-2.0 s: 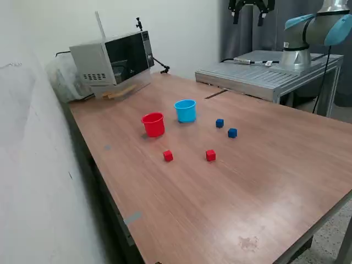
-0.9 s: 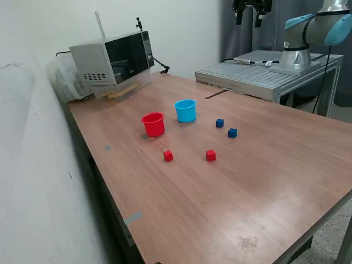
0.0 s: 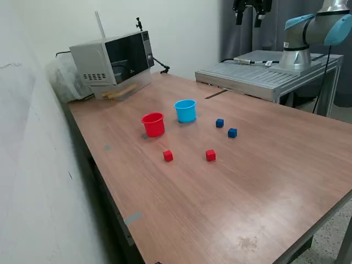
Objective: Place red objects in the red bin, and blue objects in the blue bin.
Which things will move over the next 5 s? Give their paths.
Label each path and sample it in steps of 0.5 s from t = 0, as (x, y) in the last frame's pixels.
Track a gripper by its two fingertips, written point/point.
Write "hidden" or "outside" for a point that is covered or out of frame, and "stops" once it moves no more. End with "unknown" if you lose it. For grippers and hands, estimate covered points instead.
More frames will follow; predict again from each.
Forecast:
gripper: (239, 25)/(256, 27) (239, 25)/(256, 27) (239, 25)/(256, 27) (237, 22)/(254, 24) (251, 19)/(276, 19) (260, 47)/(288, 49) (257, 73)/(283, 76) (252, 91)/(277, 93) (248, 111)/(271, 116) (241, 123)/(262, 128) (233, 123)/(255, 129)

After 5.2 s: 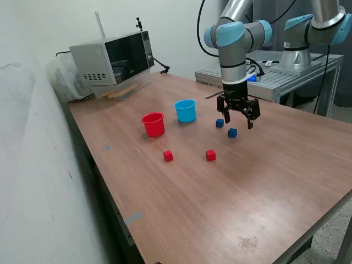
blue cube: (233, 133) (233, 133) (233, 133) (233, 133) (232, 133) (218, 118) (199, 99) (198, 96) (196, 93) (195, 91) (193, 91)
gripper: (229, 123)/(251, 128) (223, 126)/(243, 131) (223, 127)/(242, 132) (233, 133)/(233, 133) (232, 133)/(232, 133) (223, 122)/(223, 122) (193, 96)/(193, 96) (178, 85)/(178, 85) (189, 89)/(189, 89) (196, 92)/(196, 92) (193, 92)/(193, 92)

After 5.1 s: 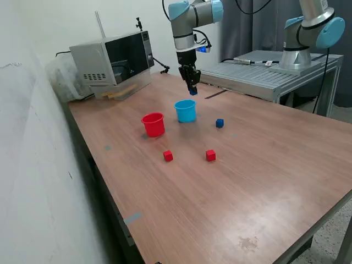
gripper: (192, 92)/(192, 92) (189, 91)/(189, 91) (184, 87)/(195, 92) (193, 84)/(206, 89) (222, 81)/(240, 83) (239, 91)/(262, 91) (235, 105)/(257, 105) (221, 111)/(241, 111) (216, 114)/(236, 113) (215, 115)/(236, 114) (213, 119)/(233, 117)

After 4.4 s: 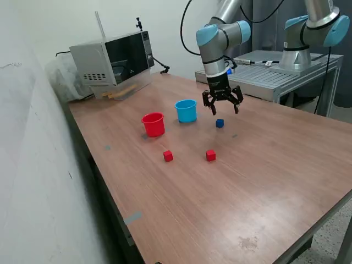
blue cube: (220, 123) (220, 123) (220, 123) (220, 123) (220, 123) (220, 123) (218, 123) (216, 121) (206, 108) (185, 92) (183, 89)
gripper: (216, 115)/(236, 113) (213, 118)/(233, 116) (215, 122)/(235, 119) (215, 124)/(236, 120) (213, 124)/(234, 121) (209, 123)/(229, 120) (219, 124)/(219, 124) (218, 123)/(218, 123) (208, 110)/(208, 110) (184, 93)/(184, 93) (184, 91)/(184, 91)

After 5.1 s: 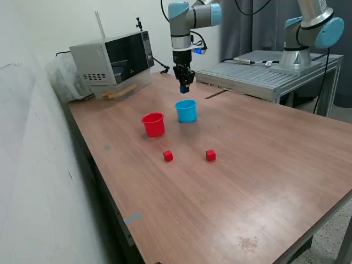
gripper: (185, 91)/(185, 91) (189, 96)/(189, 96) (185, 94)/(192, 98) (187, 93)/(199, 99) (209, 92)/(225, 98) (244, 89)/(265, 96) (251, 90)/(271, 98) (243, 113)/(260, 125) (232, 134)/(248, 149) (216, 138)/(232, 152) (209, 139)/(225, 152)

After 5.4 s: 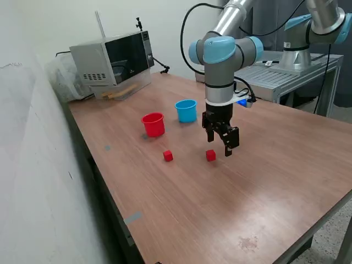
red cube: (211, 155) (211, 155) (211, 155) (211, 155) (209, 153) (203, 145) (197, 136) (176, 115) (159, 104) (155, 105) (155, 110)
gripper: (212, 142)/(228, 155) (213, 143)/(227, 157) (211, 143)/(223, 158) (209, 145)/(219, 159) (211, 154)/(211, 154) (210, 154)/(210, 154) (201, 140)/(201, 140) (176, 114)/(176, 114) (158, 103)/(158, 103) (155, 105)/(155, 105) (155, 111)/(155, 111)

